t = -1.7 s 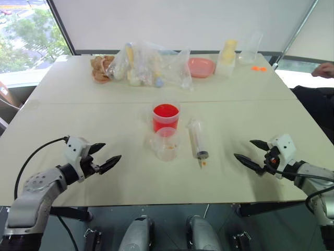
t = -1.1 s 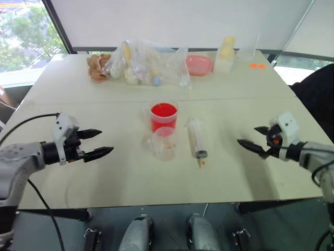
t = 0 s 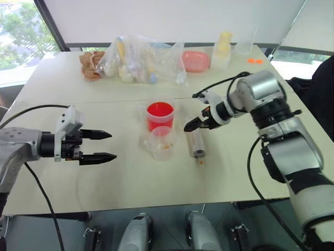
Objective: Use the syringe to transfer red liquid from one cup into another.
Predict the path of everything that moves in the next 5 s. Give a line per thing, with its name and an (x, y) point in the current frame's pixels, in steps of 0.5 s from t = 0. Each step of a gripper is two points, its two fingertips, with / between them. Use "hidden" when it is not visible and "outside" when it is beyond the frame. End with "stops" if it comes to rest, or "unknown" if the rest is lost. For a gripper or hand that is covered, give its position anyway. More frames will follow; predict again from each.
clear plastic syringe: (196, 139) (206, 115) (220, 86) (196, 59) (166, 57) (160, 63) (160, 69) (161, 69) (159, 73) (157, 78) (155, 82)
left gripper: (112, 136)/(117, 156) (106, 127)/(113, 146) (97, 112)/(106, 130) (104, 67)/(117, 85) (124, 32)/(138, 54) (133, 28)/(146, 53) (139, 29)/(151, 56) (142, 32)/(155, 57) stops
right gripper: (184, 131)/(188, 124) (193, 110)/(199, 105) (210, 81)/(217, 77) (187, 57)/(200, 51) (157, 56)/(174, 50) (151, 60)/(168, 54) (151, 67)/(168, 62) (152, 66)/(169, 61) (151, 70)/(167, 65) (149, 75)/(165, 71) (148, 79)/(162, 75)

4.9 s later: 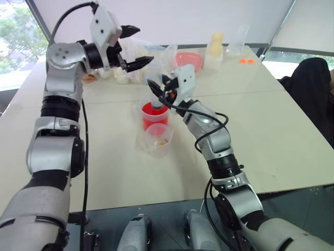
clear plastic syringe: (155, 82) (157, 82) (158, 82) (158, 82) (156, 79) (153, 78) (156, 73) (163, 67) (166, 85) (162, 90) (161, 90)
left gripper: (140, 30)/(154, 58) (150, 33)/(159, 57) (155, 44)/(156, 54) (156, 45)/(156, 52) (156, 41)/(155, 48) (148, 30)/(151, 44) (123, 33)/(132, 55) (114, 49)/(124, 67) (127, 49)/(138, 65) (140, 17)/(149, 39) (151, 31)/(159, 53)
right gripper: (147, 79)/(162, 75) (149, 79)/(164, 74) (149, 78)/(164, 73) (149, 78)/(164, 73) (149, 79)/(164, 74) (146, 80)/(161, 76) (148, 74)/(163, 69) (153, 66)/(171, 63) (157, 84)/(175, 81) (153, 89)/(170, 86) (152, 90)/(169, 86)

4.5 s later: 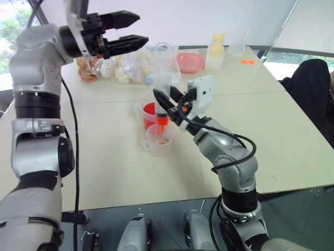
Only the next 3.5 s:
clear plastic syringe: (162, 90) (161, 90) (159, 92) (160, 89) (163, 83) (166, 76) (196, 65) (215, 100)
left gripper: (140, 17)/(149, 39) (151, 31)/(159, 53) (157, 42)/(159, 53) (159, 47)/(160, 59) (159, 48)/(163, 68) (159, 49)/(165, 77) (133, 66)/(141, 84) (113, 95)/(123, 111)
right gripper: (153, 89)/(170, 86) (152, 90)/(169, 86) (150, 92)/(167, 87) (151, 88)/(168, 83) (154, 80)/(172, 76) (156, 72)/(175, 68) (186, 58)/(207, 54) (206, 91)/(219, 88)

